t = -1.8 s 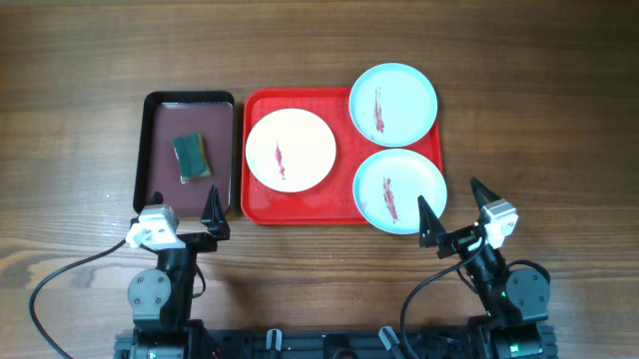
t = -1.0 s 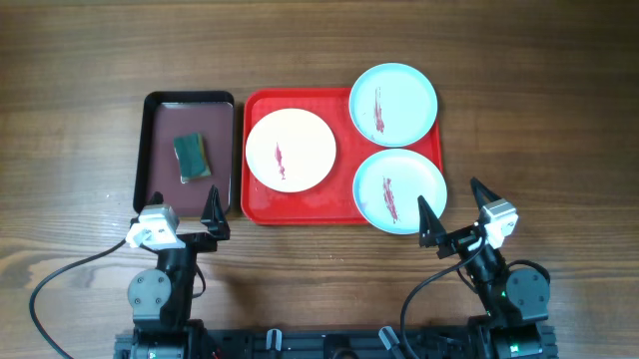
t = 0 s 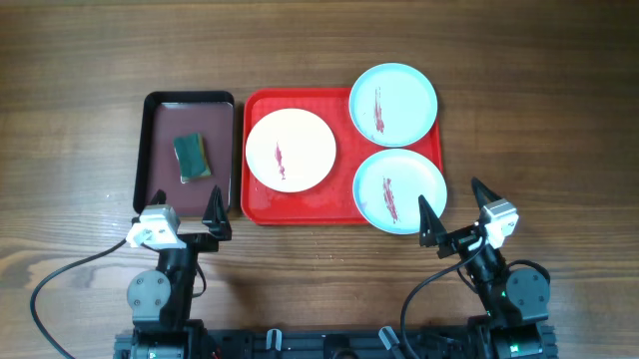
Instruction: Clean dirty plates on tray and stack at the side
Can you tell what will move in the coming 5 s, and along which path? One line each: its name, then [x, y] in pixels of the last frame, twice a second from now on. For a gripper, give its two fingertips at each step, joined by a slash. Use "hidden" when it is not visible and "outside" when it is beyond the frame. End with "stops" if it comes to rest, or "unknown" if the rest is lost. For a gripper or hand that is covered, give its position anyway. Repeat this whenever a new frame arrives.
robot's left gripper: [164, 191]/[215, 187] [164, 186]/[216, 185] [159, 162]/[213, 145] [152, 157]/[205, 133] [134, 165]/[180, 135] [134, 164]/[180, 134] [148, 168]/[186, 144] [171, 164]/[203, 151] [179, 166]/[207, 155] [193, 156]/[193, 156] [185, 138]/[185, 137]
robot's right gripper: [422, 196]/[470, 180] [423, 195]/[475, 172] [403, 144]/[449, 121] [372, 101]/[404, 98] [332, 136]/[346, 135] [323, 142]/[331, 142] stops

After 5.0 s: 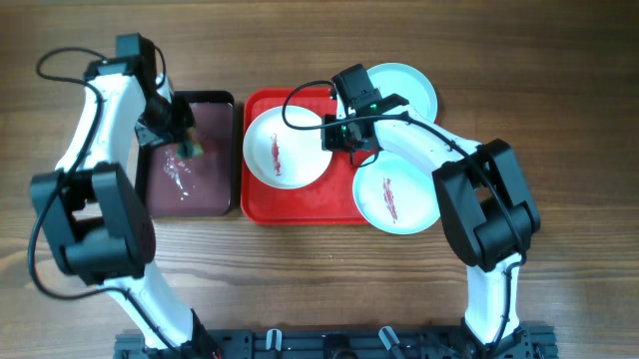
green and yellow sponge: [189, 146] [216, 131] [267, 138] [280, 140] [294, 142] [290, 146] [291, 152] [299, 159] [305, 140] [298, 163] [310, 161]
robot's left gripper: [185, 138]/[185, 137] [209, 120]/[210, 120] [265, 133]/[265, 133] [268, 155]/[268, 155] [301, 140]/[301, 140] [276, 141]/[277, 141] [266, 150]/[266, 150] [301, 160]/[301, 160] [298, 138]/[298, 138] [273, 160]/[273, 160] [327, 164]/[327, 164]

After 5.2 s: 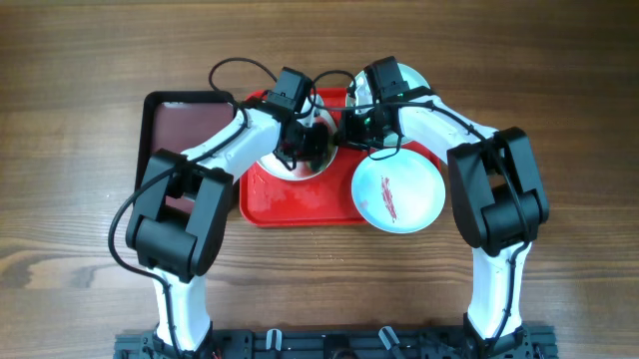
green and yellow sponge: [319, 153] [279, 131] [286, 155] [291, 155] [264, 153] [278, 132] [296, 133] [284, 134] [265, 122] [233, 116] [218, 123]
white plate: [296, 141] [288, 141] [288, 151] [288, 142] [287, 139] [292, 131] [290, 138] [288, 140] [292, 148] [307, 158] [315, 153]
robot's left gripper: [323, 154]/[324, 154] [274, 127]/[274, 127] [289, 167]/[289, 167] [281, 154]/[281, 154] [250, 161]/[250, 161] [265, 116]/[265, 116] [320, 137]/[320, 137] [303, 136]/[303, 136] [263, 142]/[263, 142] [220, 113]/[220, 113] [213, 117]/[213, 117]
robot's right gripper: [333, 143]/[333, 143] [329, 145]/[329, 145] [327, 148]/[327, 148] [327, 146]/[327, 146] [325, 147]/[326, 147] [330, 145]/[330, 145] [330, 146]/[330, 146] [329, 146]/[330, 146] [329, 150]/[329, 150] [366, 154]/[367, 154] [361, 147]/[362, 147]

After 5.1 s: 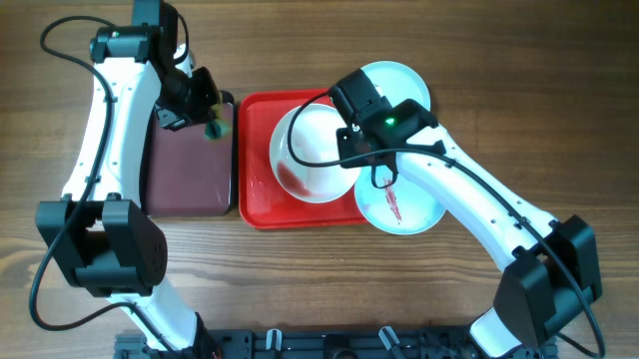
white plate: [316, 153] [327, 123] [313, 102] [311, 92] [306, 117] [366, 110] [440, 125] [503, 139] stops
light blue plate: [400, 191] [400, 191] [402, 191] [402, 191] [402, 191] [401, 191] [401, 191] [401, 191] [401, 192] [400, 191] [383, 180]
robot's right gripper: [361, 148]/[362, 148] [376, 121]/[376, 121] [351, 104]/[351, 103] [348, 99]/[349, 99] [331, 128]/[332, 128] [435, 104]/[435, 104] [538, 153]/[538, 154] [522, 156]/[539, 173] [449, 165]/[468, 175] [443, 196]/[444, 197] [427, 189]/[427, 189]

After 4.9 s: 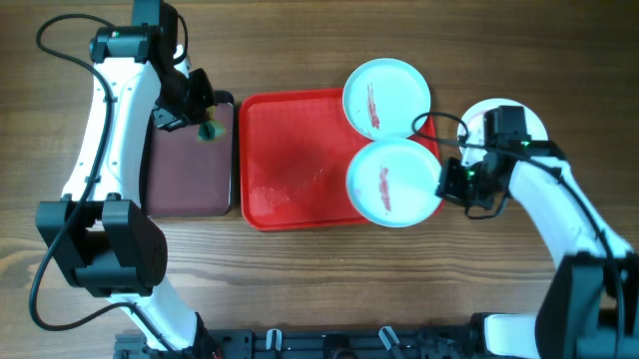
green and yellow sponge: [210, 126] [210, 126] [210, 126] [236, 127] [262, 129] [272, 159] [290, 170] [308, 166] [293, 164] [275, 186] [309, 189]
light blue plate: [394, 182] [308, 169] [305, 169] [302, 164] [299, 159] [299, 160] [301, 160] [298, 160] [291, 164] [290, 178] [297, 177]
robot's left gripper: [205, 119]/[205, 119] [205, 119]/[205, 119] [205, 118]/[205, 118] [205, 118]/[205, 118] [260, 120]/[261, 120] [272, 159]/[273, 159] [307, 168]/[308, 168] [324, 153]/[325, 153] [278, 164]/[278, 164] [276, 188]/[276, 188] [310, 189]/[310, 189]
robot's right gripper: [437, 193]/[438, 193] [350, 180]/[350, 180] [335, 172]/[349, 178] [342, 162]/[344, 162] [340, 164]/[341, 164] [340, 164]/[340, 164] [343, 163]/[343, 163] [343, 161]/[344, 161] [333, 165]/[333, 165] [332, 167]/[332, 167] [337, 162]/[338, 163]

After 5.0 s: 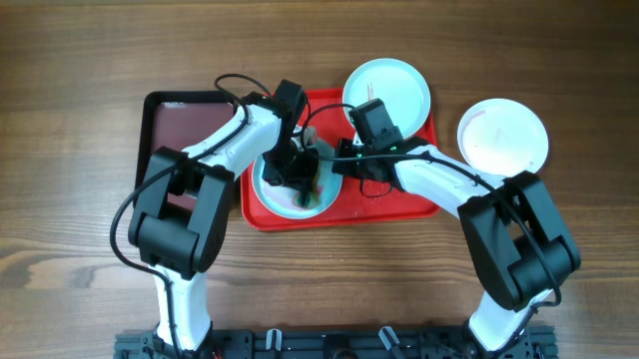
green and yellow sponge: [309, 189] [313, 147] [318, 157] [322, 168] [305, 162] [277, 160] [292, 176] [287, 147] [267, 136] [248, 129] [244, 125]
light blue plate: [297, 177] [300, 154] [297, 157] [294, 161] [291, 160] [287, 165] [289, 166] [294, 149] [290, 156] [288, 161] [315, 161]
robot's left gripper: [310, 189]/[310, 189] [307, 144]/[307, 144] [272, 156]/[272, 156] [299, 171]/[300, 171] [308, 151]/[308, 151] [261, 176]/[261, 176] [294, 173]/[294, 173] [281, 139]/[282, 139] [265, 125]/[266, 125] [236, 115]/[237, 115] [240, 115]/[240, 115]
robot's right gripper: [337, 162]/[338, 163] [341, 160]/[342, 160] [334, 164]/[334, 164] [332, 163]/[333, 164] [331, 163]/[331, 163] [328, 165]/[328, 165] [330, 163]/[331, 163] [333, 160]/[333, 160] [330, 164]/[330, 164] [330, 162]/[332, 162] [359, 167]/[360, 167]

